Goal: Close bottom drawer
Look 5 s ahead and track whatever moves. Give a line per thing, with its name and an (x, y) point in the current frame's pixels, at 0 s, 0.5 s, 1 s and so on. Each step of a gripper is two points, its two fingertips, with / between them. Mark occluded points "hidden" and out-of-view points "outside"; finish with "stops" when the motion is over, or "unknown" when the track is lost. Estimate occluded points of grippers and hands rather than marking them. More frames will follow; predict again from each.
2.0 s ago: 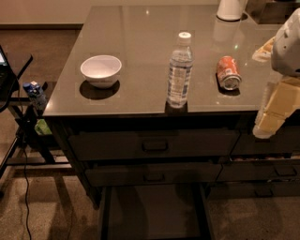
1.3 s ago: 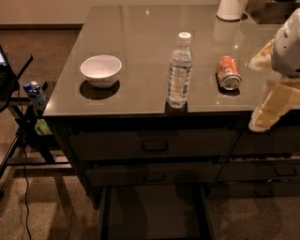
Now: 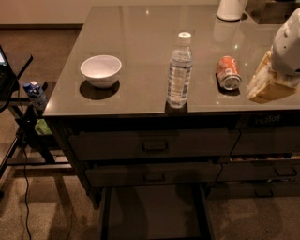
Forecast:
white robot gripper with tan fingers: (247, 93)/(248, 97) (247, 98)/(249, 102) (244, 129)/(245, 135) (238, 166)/(240, 172) (234, 195)/(235, 200) (230, 205)/(232, 209) (220, 238)/(222, 238) outside outside outside outside

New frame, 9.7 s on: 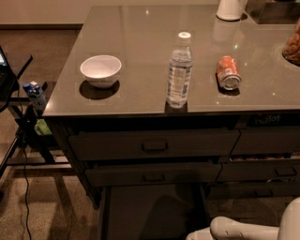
white robot gripper with tan fingers: outside outside outside outside outside outside (175, 238)/(174, 238) (169, 236)/(168, 238) (166, 233)/(166, 238) (172, 235)/(171, 238) (177, 237)/(177, 238)

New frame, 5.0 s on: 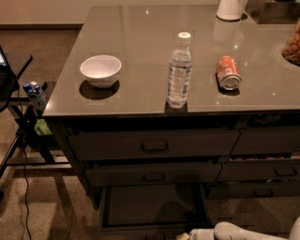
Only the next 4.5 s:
dark gray drawer with handle: (154, 210) (154, 208) (153, 206) (153, 201) (153, 199) (153, 198) (153, 195) (152, 192) stops
white robot gripper with tan fingers: (177, 237)/(177, 238) (172, 232)/(172, 236) (168, 227)/(167, 232) (167, 222)/(166, 226) (166, 216)/(165, 220) (166, 211)/(165, 215) (168, 206)/(167, 209) (169, 200)/(168, 204) (171, 198)/(170, 202) (171, 196)/(170, 200)

